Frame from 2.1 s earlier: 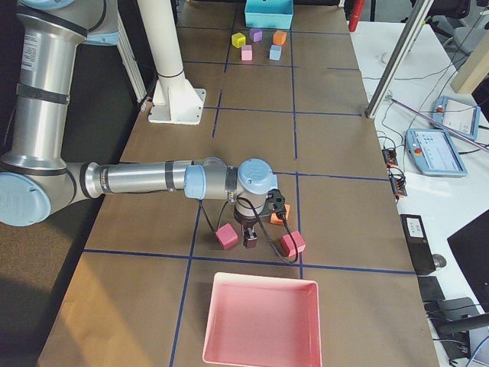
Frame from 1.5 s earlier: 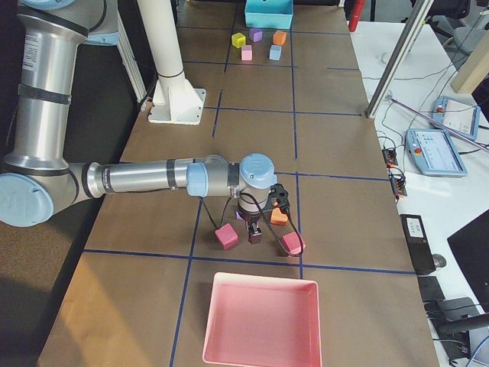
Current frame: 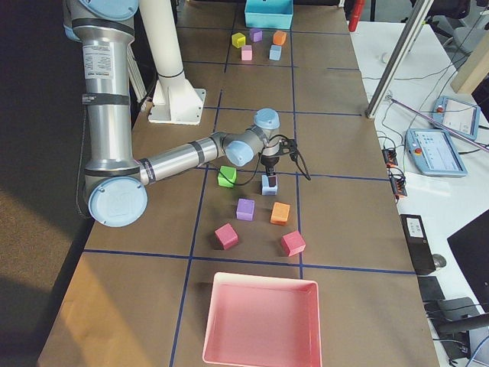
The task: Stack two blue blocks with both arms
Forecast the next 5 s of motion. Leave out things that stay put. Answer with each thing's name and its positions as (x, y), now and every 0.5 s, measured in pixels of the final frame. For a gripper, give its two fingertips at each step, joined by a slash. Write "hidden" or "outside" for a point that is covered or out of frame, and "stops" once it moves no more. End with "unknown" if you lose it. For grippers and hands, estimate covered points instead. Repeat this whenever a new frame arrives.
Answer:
light blue block: (269, 185) (269, 185) (270, 178) (274, 157) (277, 137) (276, 111) (274, 103) stops
left gripper: (272, 187)/(270, 177) (272, 189)/(270, 180) (273, 184)/(271, 176) (275, 163)/(275, 156) (278, 142)/(278, 135) (275, 116)/(277, 109) (274, 106)/(275, 99) (275, 102)/(277, 95) (282, 128)/(282, 123) (290, 163)/(288, 160) (299, 198)/(293, 198)

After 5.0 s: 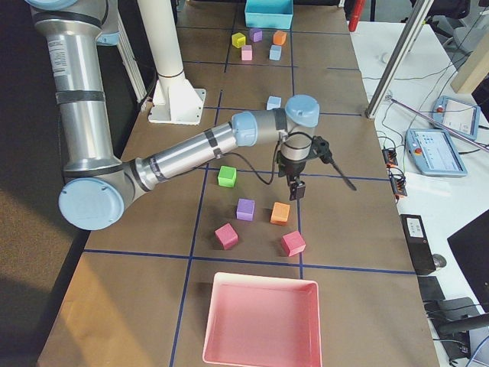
light blue block: (275, 53) (275, 53) (275, 53) (275, 53) (275, 53) (276, 53) (280, 53) (280, 68) (279, 83) (278, 88) (276, 93)
left gripper: (299, 199)/(293, 199) (266, 231)/(263, 227) (244, 252)/(243, 246) stops
right gripper: outside outside (275, 30)/(275, 25) (274, 44)/(274, 39) (273, 53)/(274, 47) (275, 56)/(276, 51) (280, 57)/(280, 52) (280, 72)/(281, 66) (278, 88)/(279, 81) (276, 93)/(278, 87) (275, 99)/(276, 92)

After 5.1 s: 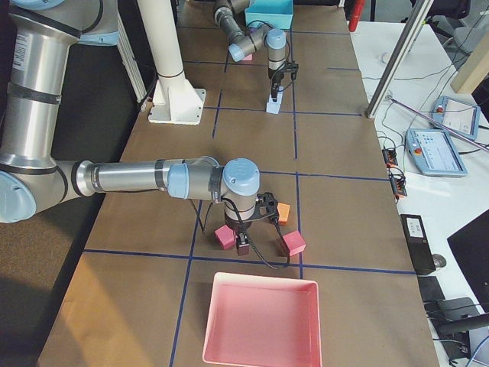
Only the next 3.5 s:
right gripper: (274, 101)/(276, 93) (282, 78)/(283, 71) (289, 54)/(290, 49) outside outside outside outside outside

